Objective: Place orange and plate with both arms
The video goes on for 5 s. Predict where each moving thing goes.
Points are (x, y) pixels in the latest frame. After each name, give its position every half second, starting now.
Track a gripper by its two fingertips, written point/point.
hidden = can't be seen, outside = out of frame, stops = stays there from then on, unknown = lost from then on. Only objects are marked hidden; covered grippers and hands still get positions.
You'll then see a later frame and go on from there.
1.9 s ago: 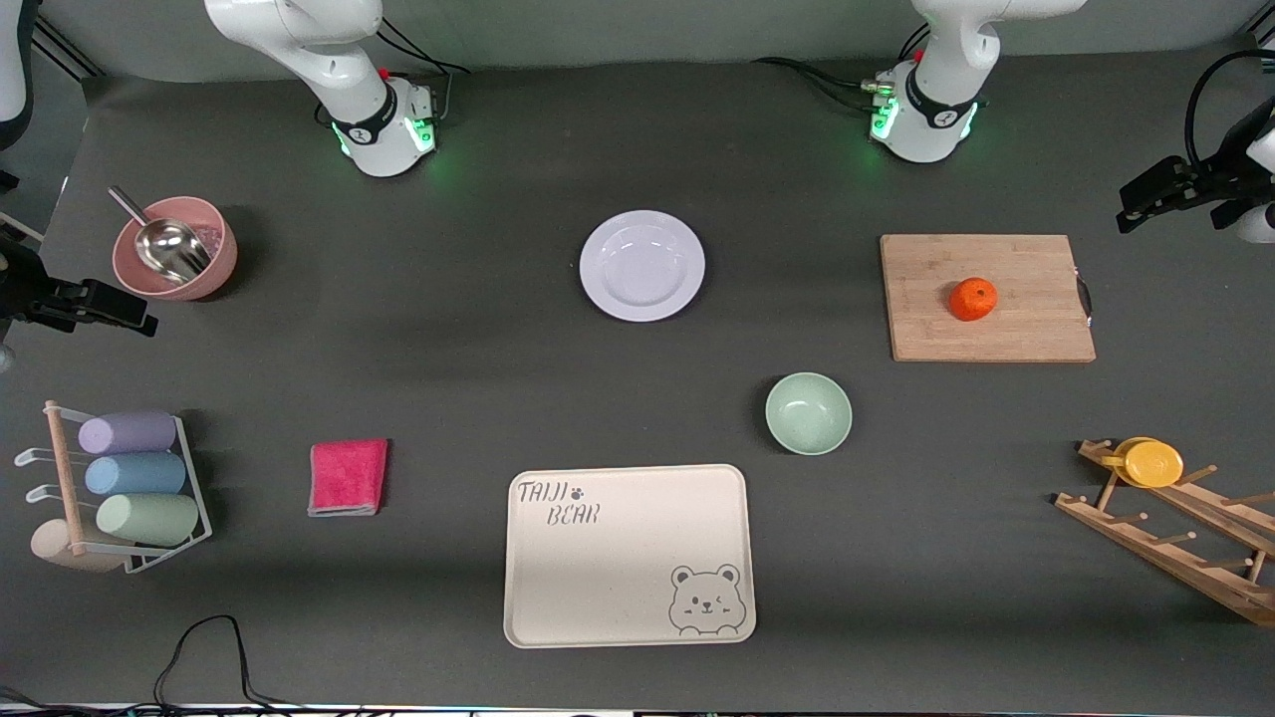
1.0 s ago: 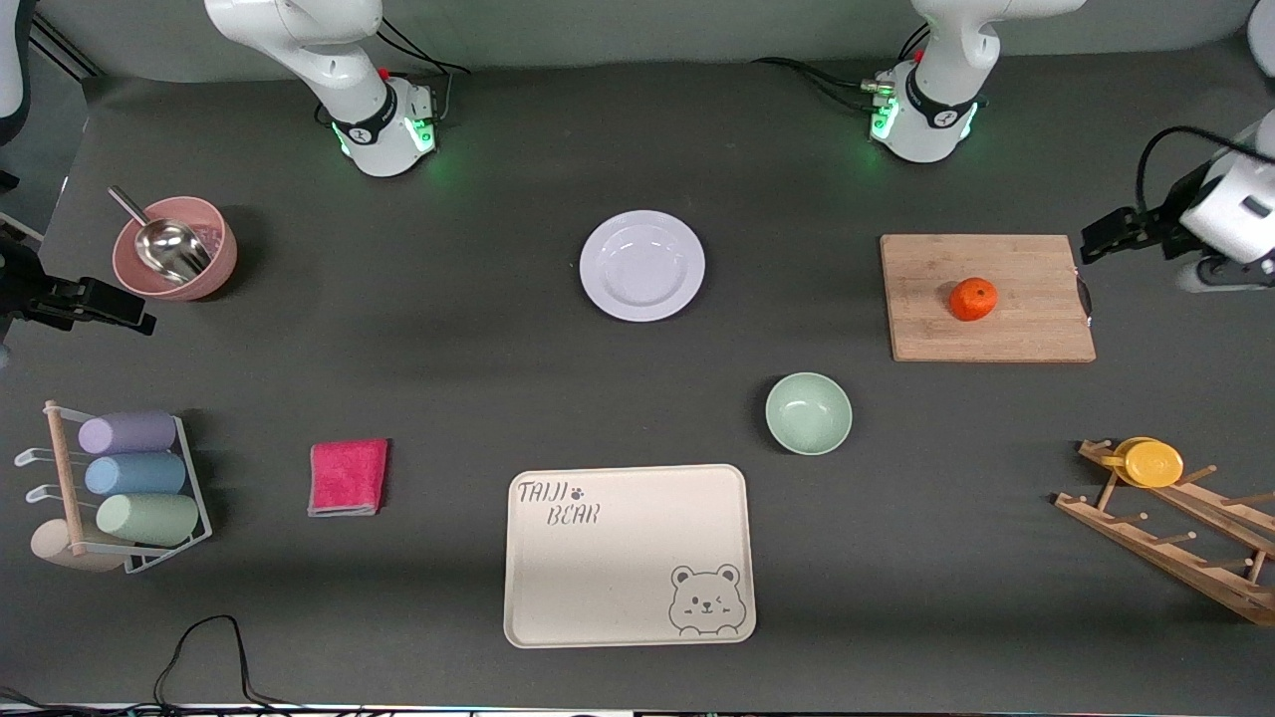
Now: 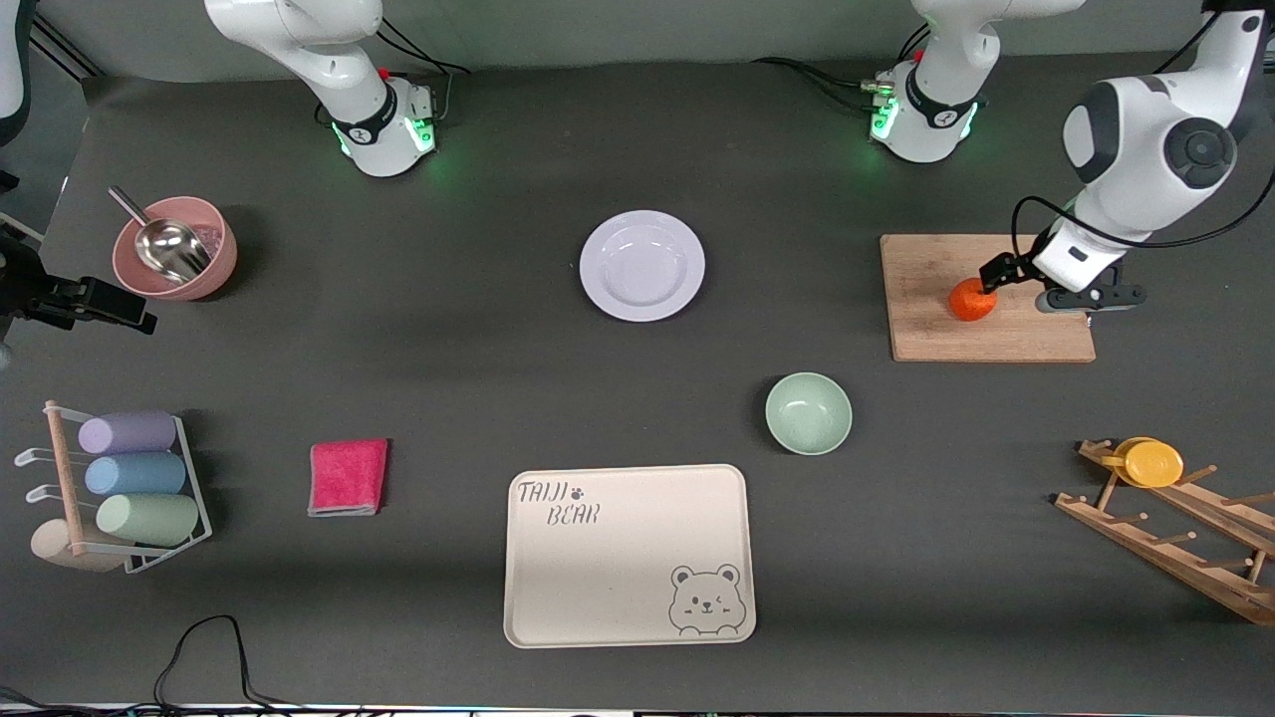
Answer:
orange: (972, 299) (972, 299) (972, 299) (974, 300) (978, 307) (954, 305) (861, 281) hidden (645, 255) (644, 259) (636, 263)
robot's left gripper: (988, 288)/(1044, 285) (967, 294)/(1020, 290) (951, 299)/(1002, 295) (954, 301)/(991, 298) (960, 306)/(999, 303) (932, 307)/(974, 298) (829, 281)/(872, 267) (702, 262)/(743, 247) (628, 254)/(664, 242) (622, 262)/(657, 252) (611, 263)/(657, 250)
robot's right gripper: (76, 322)/(150, 326) (76, 321)/(150, 326) (77, 321)/(150, 326) (77, 321)/(150, 325) (77, 321)/(150, 325) (77, 320)/(151, 325) (84, 319)/(157, 323) (87, 318)/(159, 322) (95, 313)/(167, 317) (186, 293)/(245, 290) (290, 268)/(333, 259)

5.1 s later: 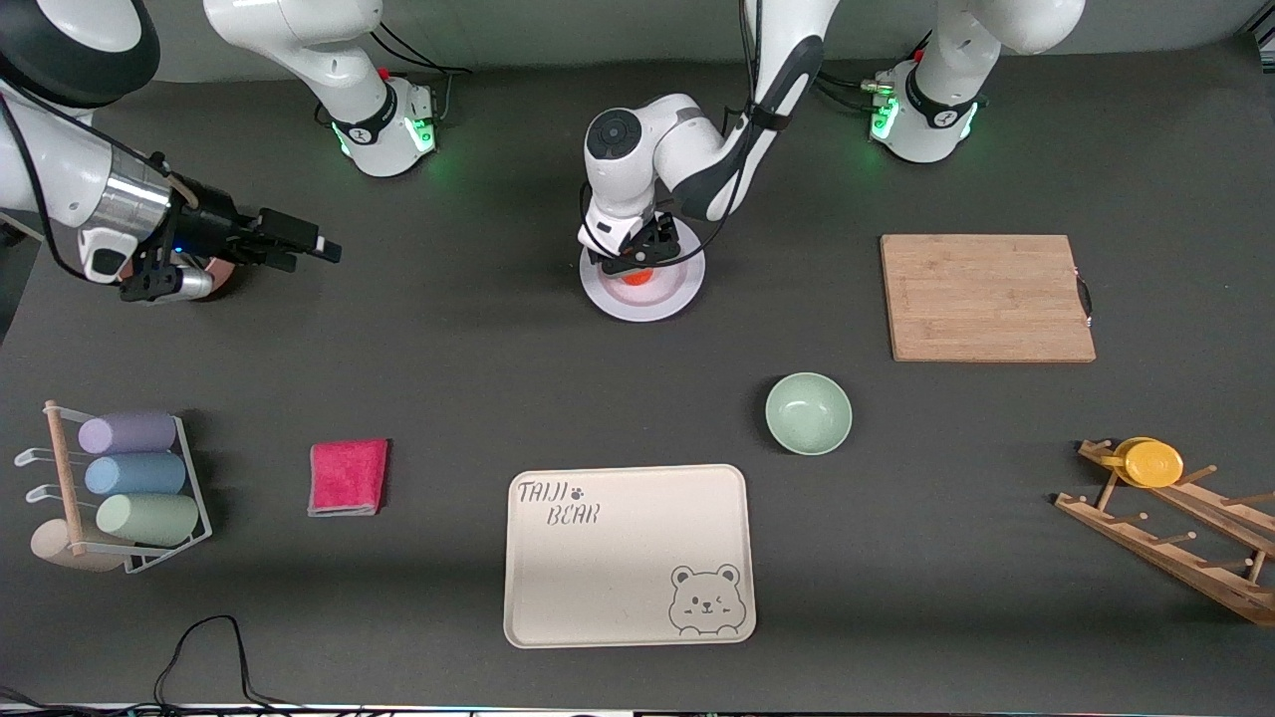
robot's left gripper: (610, 264)/(657, 251) (630, 284)/(683, 268) (749, 306)/(812, 285) (980, 328)/(1053, 302) (1143, 276)/(1228, 258) (1128, 261)/(1212, 249) (1105, 272)/(1187, 262) (1099, 273)/(1181, 264) stops
robot's right gripper: (299, 263)/(340, 254) (387, 250)/(410, 232) (446, 256)/(453, 230) (486, 273)/(491, 247) (523, 276)/(531, 253) (544, 275)/(548, 264) (548, 276)/(552, 268) (580, 273)/(583, 265) (591, 275)/(594, 266) (595, 270)/(596, 269) (597, 278)/(597, 277)

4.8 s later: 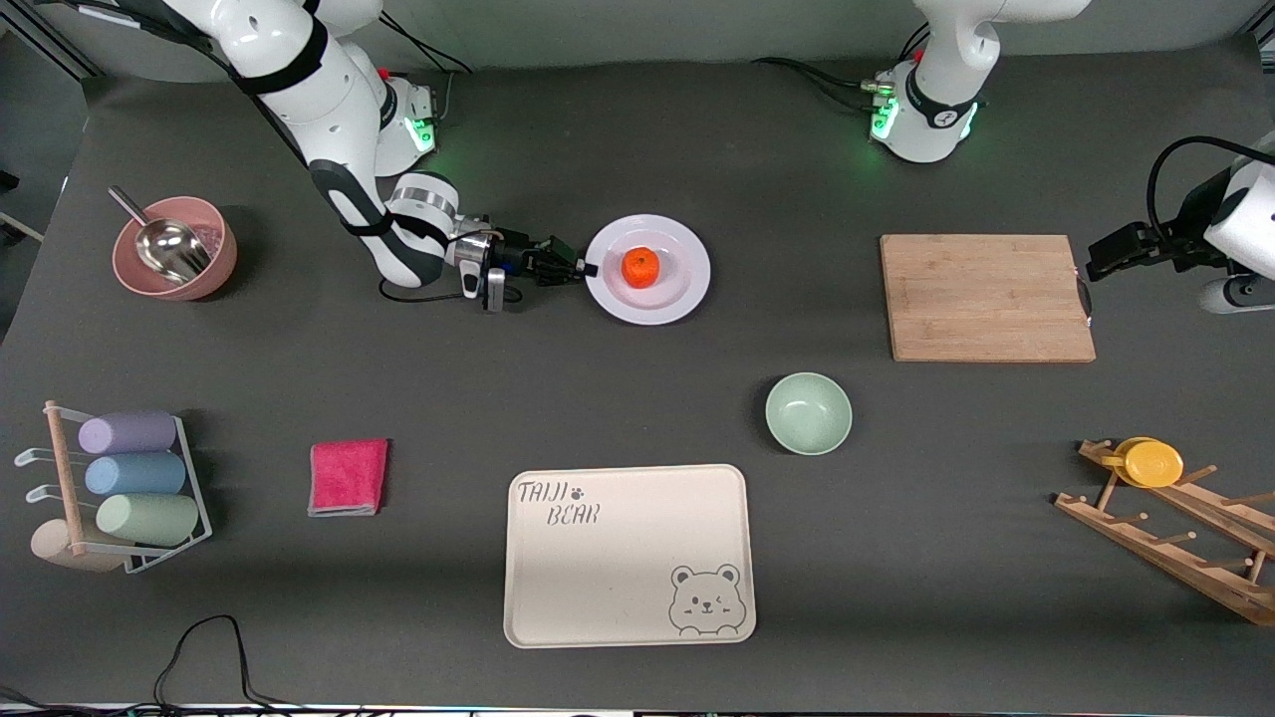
orange: (640, 267) (629, 266) (622, 262) (620, 307) (614, 411) (607, 508) (610, 546) stops
pale lavender plate: (647, 269) (638, 268) (632, 264) (629, 310) (623, 415) (616, 514) (618, 552) (629, 546) stops
robot's right gripper: (598, 272)/(598, 271) (592, 277)/(592, 276) (570, 266)/(570, 265) (575, 295)/(575, 294) (556, 430)/(556, 430) (551, 524)/(551, 524) (558, 551)/(558, 551) (573, 544)/(573, 544) (576, 543)/(577, 543) (569, 542)/(571, 541) (562, 547)/(568, 545)

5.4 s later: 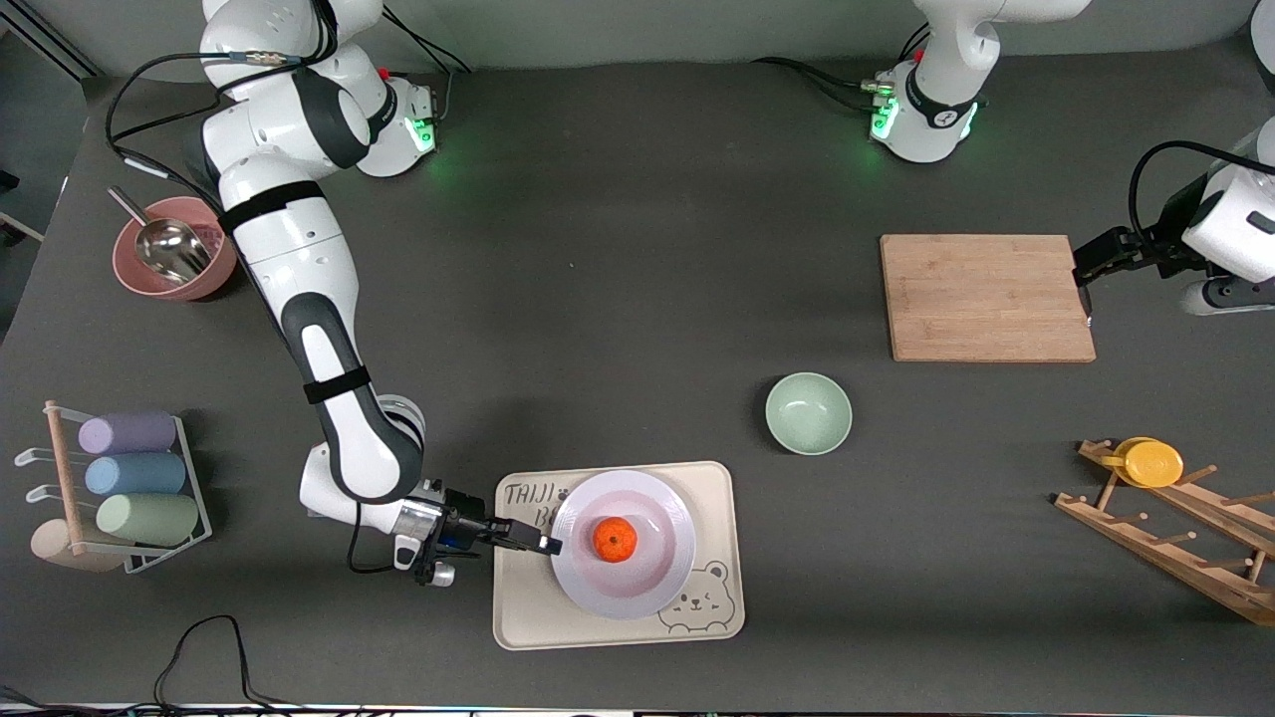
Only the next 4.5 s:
robot's left gripper: (1081, 279)/(1159, 271) (1081, 279)/(1159, 271) (1090, 279)/(1170, 270) (1093, 280)/(1173, 272) (1100, 274)/(1182, 265) (1110, 272)/(1191, 263) stops
robot's right gripper: (555, 549)/(562, 548) (507, 554)/(519, 553) (430, 514)/(457, 510) (266, 420)/(327, 408) (141, 353)/(213, 348) (94, 331)/(170, 330) (81, 320)/(157, 319) (85, 317)/(161, 316) (86, 313)/(161, 312) (88, 307)/(163, 306)

